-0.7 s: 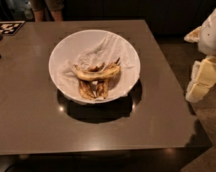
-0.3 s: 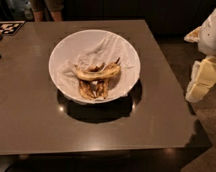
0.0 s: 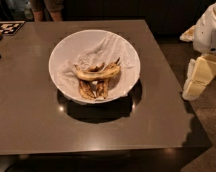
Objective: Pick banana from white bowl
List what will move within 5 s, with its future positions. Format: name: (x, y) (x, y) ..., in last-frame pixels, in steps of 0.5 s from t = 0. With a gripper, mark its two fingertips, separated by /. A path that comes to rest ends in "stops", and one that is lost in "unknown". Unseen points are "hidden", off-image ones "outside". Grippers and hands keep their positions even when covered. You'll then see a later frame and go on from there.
robot gripper: (188, 98)/(181, 38) (175, 96)/(165, 40) (160, 91)/(147, 38) (142, 85)/(129, 34) (121, 82)/(112, 34) (102, 81)/(98, 38) (96, 83)/(93, 45) (99, 87)/(97, 52) (102, 89)/(101, 57) (104, 88)/(103, 61) (105, 84)/(104, 63)

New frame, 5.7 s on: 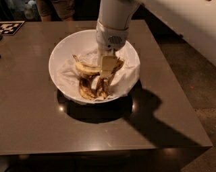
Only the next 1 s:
yellow banana: (99, 68) (102, 69) (108, 75)
robot gripper: (105, 76)/(105, 65) (109, 79)/(108, 66) (115, 85)/(114, 71)

